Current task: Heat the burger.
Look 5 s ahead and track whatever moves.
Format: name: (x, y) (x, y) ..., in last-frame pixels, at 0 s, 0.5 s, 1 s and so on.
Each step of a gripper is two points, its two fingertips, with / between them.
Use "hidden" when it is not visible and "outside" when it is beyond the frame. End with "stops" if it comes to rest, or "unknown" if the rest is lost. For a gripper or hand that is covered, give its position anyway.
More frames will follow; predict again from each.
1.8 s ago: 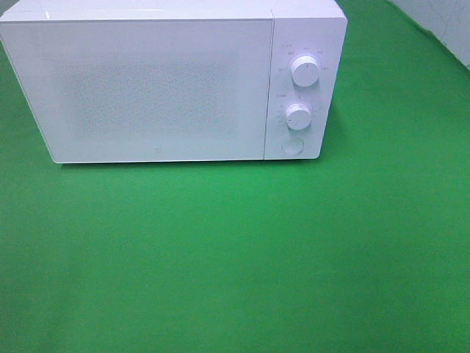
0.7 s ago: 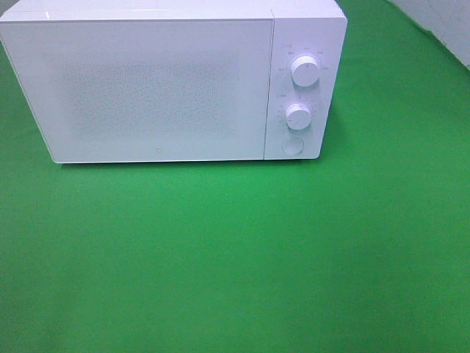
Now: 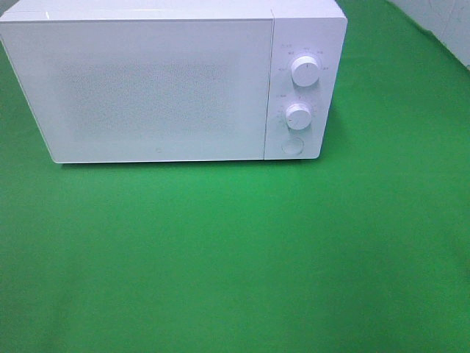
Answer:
black robot gripper: outside outside outside (459, 126)/(465, 126) (397, 145)/(403, 145) (352, 162)/(358, 162) (337, 161)/(341, 163) (321, 160)/(323, 164) (308, 161)/(310, 166) (302, 156)/(303, 161) (300, 144)/(301, 149)

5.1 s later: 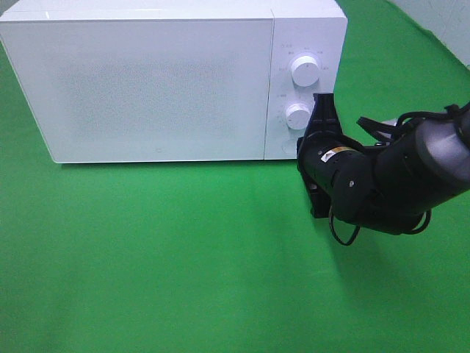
white microwave door: (150, 91) (150, 91) (150, 91) (150, 91) (143, 99) (108, 140) (78, 161) (59, 172) stops
black robot gripper: (300, 143)/(301, 149) (293, 144)/(294, 149) (292, 143)/(292, 149) (291, 143)/(292, 148) (291, 143)/(292, 148) (291, 143)/(292, 148) (290, 143)/(290, 149) (281, 150)/(283, 155) (269, 163)/(270, 169) (278, 186)/(279, 193) (291, 179)/(303, 194)

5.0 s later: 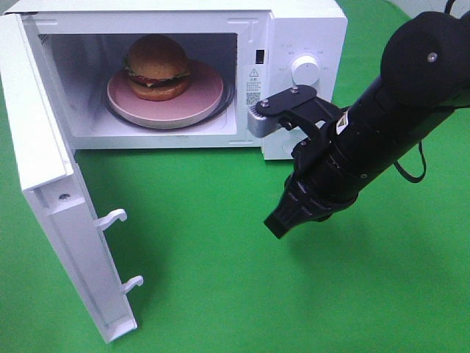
pink plate: (165, 93) (165, 93) (165, 93) (165, 93) (165, 93) (165, 93) (165, 93) (165, 94) (164, 96) (161, 99) (159, 102)
burger: (157, 68) (157, 68) (157, 68) (157, 68) (157, 68) (157, 68) (157, 68) (157, 69) (155, 70) (147, 74) (140, 77)
black robot gripper: (291, 179)/(303, 194) (283, 159)/(300, 188) (267, 139)/(289, 180) (223, 118)/(246, 168) (189, 103)/(209, 149) (171, 101)/(185, 144) (161, 103)/(170, 145) (159, 110)/(165, 137) (159, 118)/(162, 129) (160, 121)/(162, 131) (160, 124)/(162, 132)

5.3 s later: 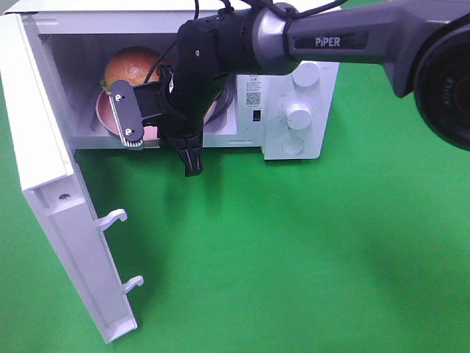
pink plate: (157, 104) (156, 107) (163, 113) (163, 125) (166, 140) (182, 150) (215, 169) (254, 194) (335, 200) (419, 193) (458, 189)
burger: (137, 81) (129, 88) (135, 95) (138, 104) (140, 116) (154, 125) (186, 140) (226, 161) (306, 163) (404, 153) (449, 153)
black robot gripper: (160, 126)/(162, 134) (164, 128)/(167, 136) (174, 135)/(177, 143) (175, 148)/(178, 156) (185, 164)/(188, 173) (208, 175)/(211, 184) (251, 199)/(255, 208) (305, 229)/(308, 240) (394, 238)/(398, 249) (465, 227)/(467, 238) (469, 224)/(469, 234)

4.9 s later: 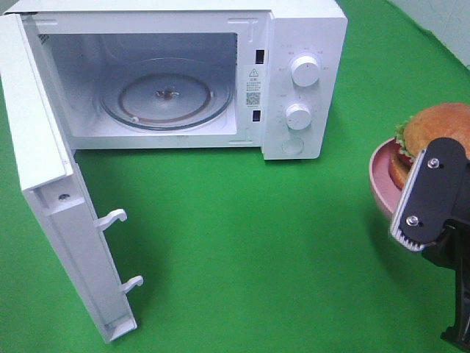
pink plate: (457, 190) (465, 188) (469, 191) (469, 198) (469, 209) (469, 229) (469, 254) hidden (469, 257) stops
black robot gripper: (469, 224)/(469, 235) (469, 222)/(469, 232) (469, 221)/(469, 231) (469, 219)/(469, 229) (469, 216)/(469, 224) (467, 227)/(466, 235) (461, 246)/(455, 253) (464, 248)/(435, 294) (469, 217)/(433, 257) (469, 217)/(442, 266) outside

